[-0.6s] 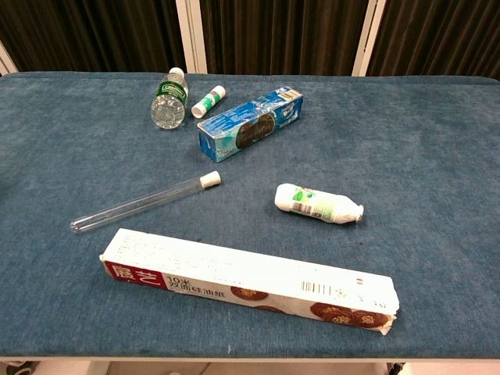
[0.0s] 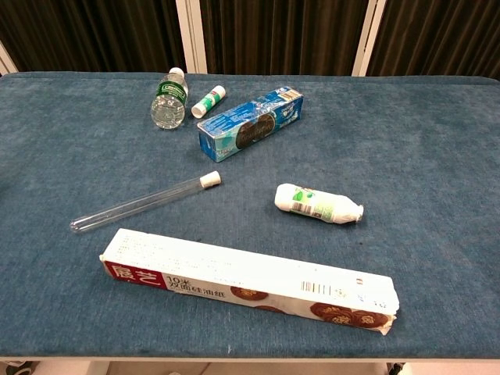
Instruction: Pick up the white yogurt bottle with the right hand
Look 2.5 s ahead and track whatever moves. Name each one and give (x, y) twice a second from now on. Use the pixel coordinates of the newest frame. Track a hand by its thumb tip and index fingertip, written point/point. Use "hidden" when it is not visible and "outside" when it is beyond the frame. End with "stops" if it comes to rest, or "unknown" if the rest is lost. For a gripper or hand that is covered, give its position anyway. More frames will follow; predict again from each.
white yogurt bottle: (316, 204) (316, 204) (316, 204) (316, 204) (308, 199) (320, 137)
robot hand: outside outside (387, 209)/(361, 156) (319, 219)/(302, 177) (296, 215)/(290, 180) (300, 148)/(306, 115)

